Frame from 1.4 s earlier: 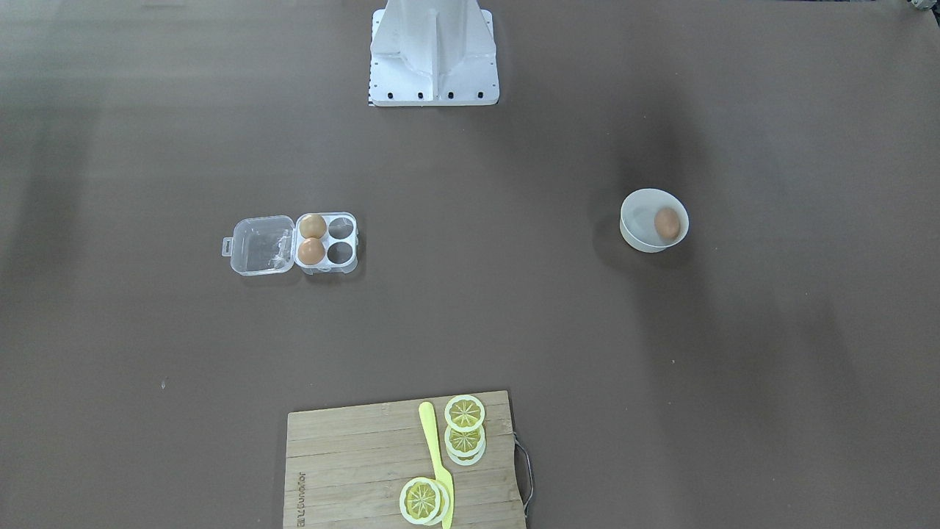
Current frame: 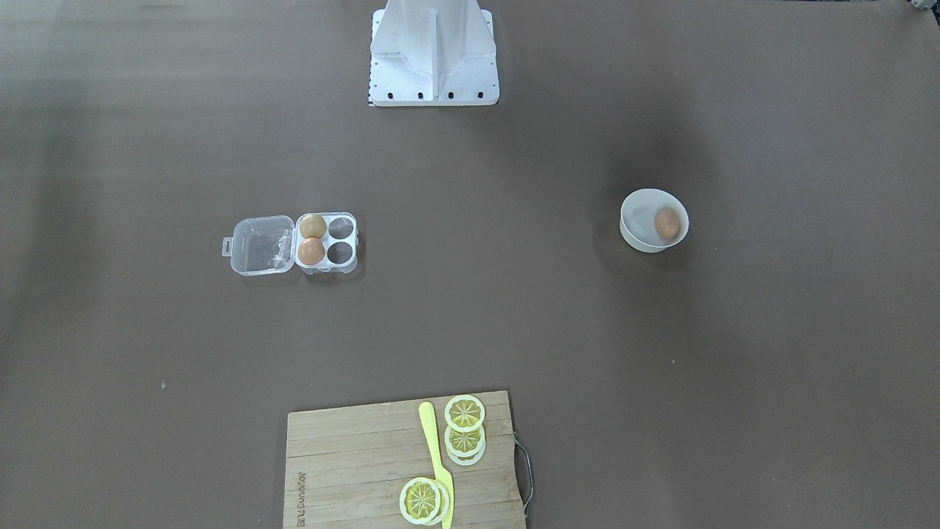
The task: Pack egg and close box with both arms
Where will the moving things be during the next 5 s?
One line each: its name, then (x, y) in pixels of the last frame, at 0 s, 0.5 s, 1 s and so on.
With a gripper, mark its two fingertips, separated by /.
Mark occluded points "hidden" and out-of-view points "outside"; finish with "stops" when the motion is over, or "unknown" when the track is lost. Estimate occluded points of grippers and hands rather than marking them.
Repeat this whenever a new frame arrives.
robot's left gripper: outside outside outside outside/(891, 218) (876, 240)/(816, 213) (825, 234)/(769, 212) (775, 227)/(721, 204) (728, 230)/(676, 208) (698, 225)/(650, 206) (678, 217)/(635, 204) (677, 219)/(640, 208)
robot's right gripper: outside outside outside outside (7, 195)/outside (61, 194)/(2, 195) (100, 191)/(42, 191) (128, 194)/(72, 193) stops

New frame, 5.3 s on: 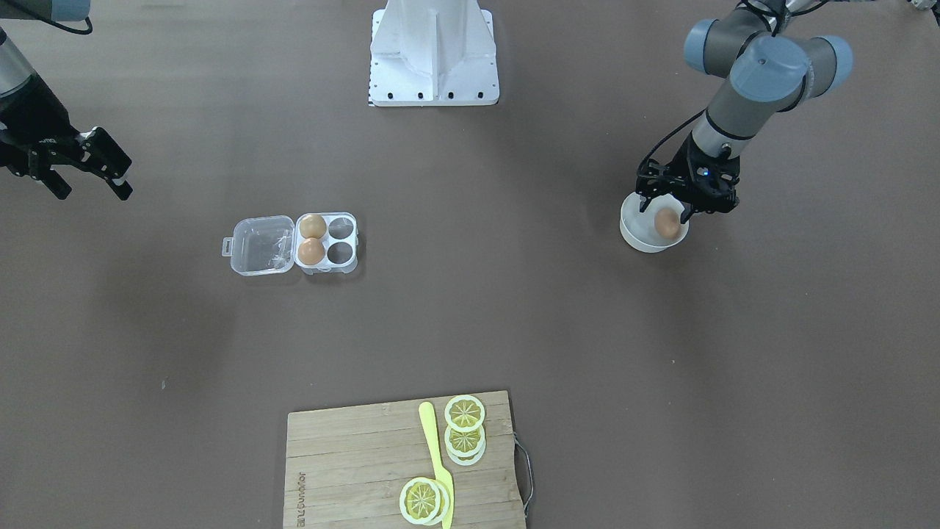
brown egg: (667, 223) (667, 223) (667, 223) (665, 223) (661, 221) (656, 219) (651, 213) (645, 206) (589, 210) (528, 215) (470, 218)
robot's left gripper: (679, 220)/(642, 209) (681, 221)/(643, 211) (682, 223)/(645, 213) (678, 223)/(641, 214) (678, 225)/(643, 216) (668, 224)/(641, 218) (661, 222)/(638, 217) (655, 213)/(632, 206) (618, 216)/(595, 206) (552, 230)/(529, 216) (470, 231)/(450, 213)

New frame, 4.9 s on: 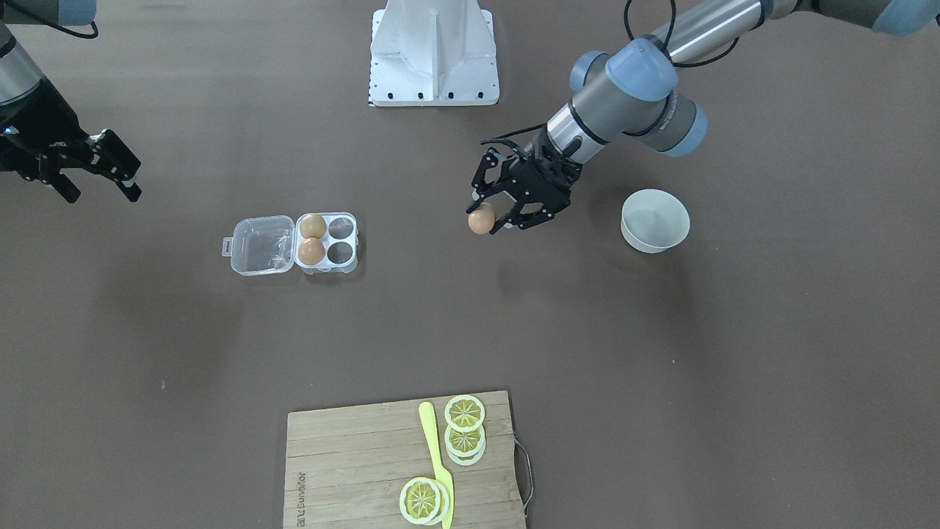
brown egg: (480, 219) (430, 216) (381, 213) (346, 207) (325, 199) (330, 210) (337, 223) (339, 223) (339, 219) stops
robot's left gripper: (489, 232)/(469, 214) (411, 231)/(392, 211) (377, 239)/(359, 217) (355, 216)/(341, 193) (328, 216)/(316, 193) (332, 234)/(320, 212) (342, 242)/(329, 221) (348, 238)/(335, 217) stops
robot's right gripper: (136, 198)/(79, 199) (139, 198)/(82, 200) (139, 199)/(82, 200) (152, 196)/(96, 198) (170, 202)/(116, 204) (178, 211)/(125, 213) (183, 216)/(130, 217) stops

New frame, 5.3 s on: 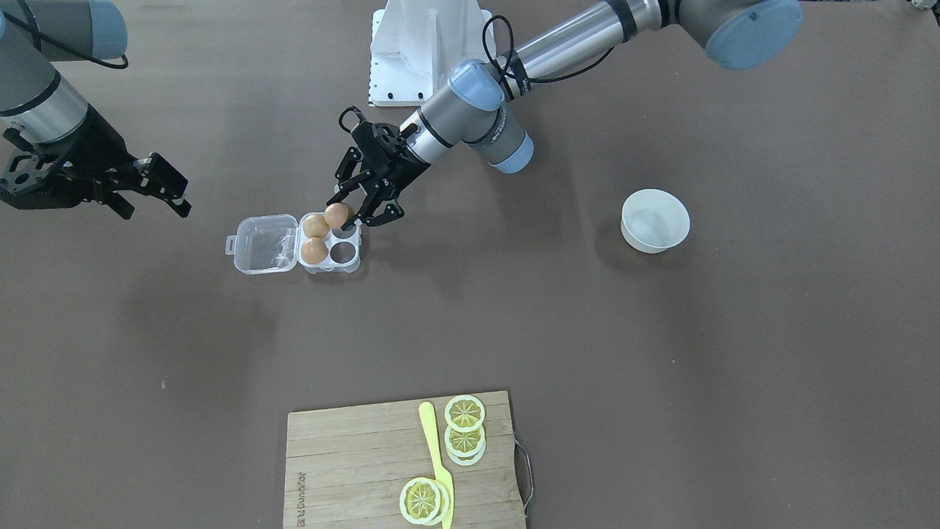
robot's left gripper: (342, 231)/(329, 210) (346, 232)/(324, 197) (349, 236)/(320, 194) (349, 238)/(335, 221) (364, 227)/(364, 227) (377, 224)/(377, 224) (379, 228)/(379, 228) (377, 232)/(377, 232) (372, 236)/(372, 236) stops
robot's right gripper: (186, 213)/(133, 215) (186, 213)/(134, 215) (186, 213)/(133, 215) (185, 213)/(132, 214) (183, 210)/(130, 212) (185, 211)/(134, 213) (190, 213)/(141, 217) (199, 215)/(153, 222) (198, 225)/(156, 231) (190, 245)/(156, 253) (193, 248)/(165, 256)

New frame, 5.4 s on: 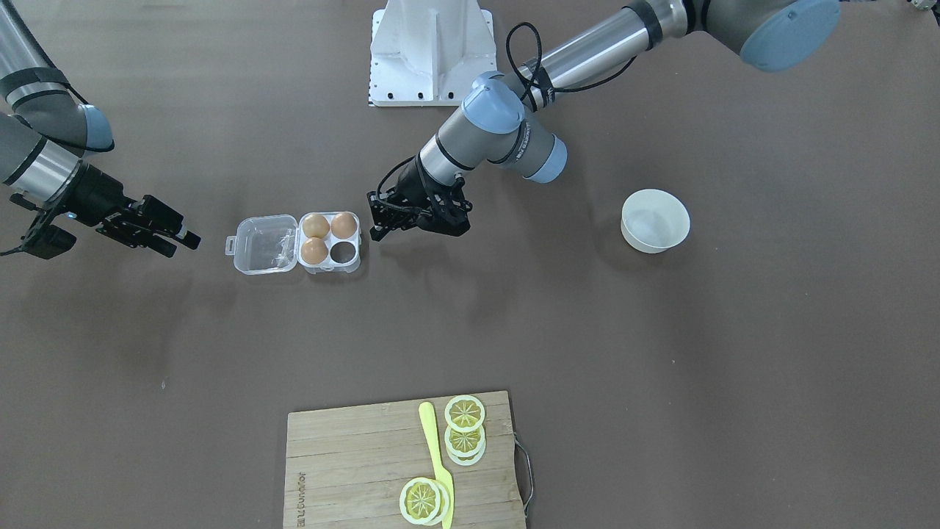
robot's right gripper: (197, 245)/(175, 253) (199, 243)/(177, 251) (199, 242)/(177, 251) (207, 241)/(189, 248) (225, 237)/(208, 244) (233, 238)/(225, 242) (235, 239)/(229, 242) (234, 239)/(232, 240) (235, 237)/(234, 237) (239, 232)/(238, 232) (239, 224)/(239, 224)

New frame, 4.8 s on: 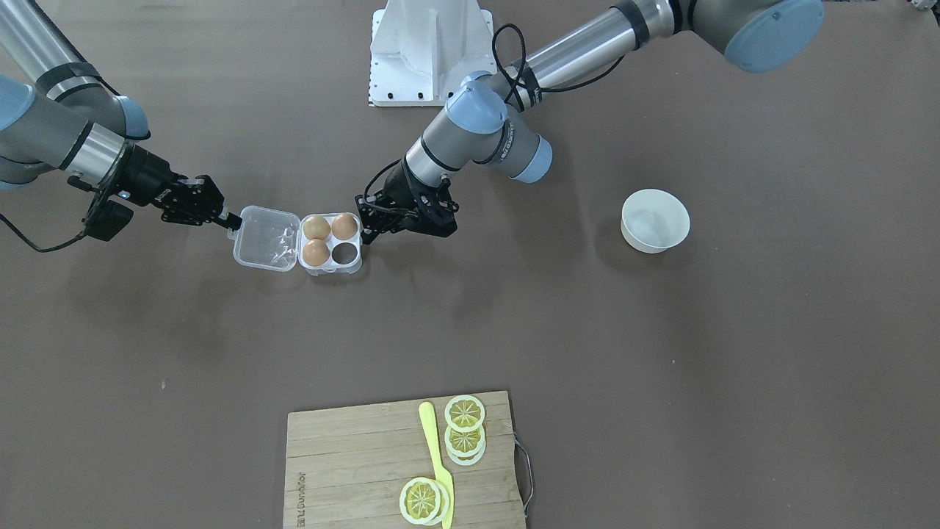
clear plastic egg box: (297, 241) (297, 239) (297, 237) (298, 237) (301, 237) (304, 237) (307, 237) (312, 238) (317, 240) stops
robot's right gripper: (240, 227)/(239, 227) (239, 221)/(239, 221) (240, 216)/(239, 217) (245, 209)/(245, 209) (252, 207)/(251, 208) (268, 210)/(259, 215) (280, 212)/(271, 218) (292, 212)/(283, 217) (311, 209)/(302, 215) (329, 207)/(320, 212) (342, 204)/(333, 210)

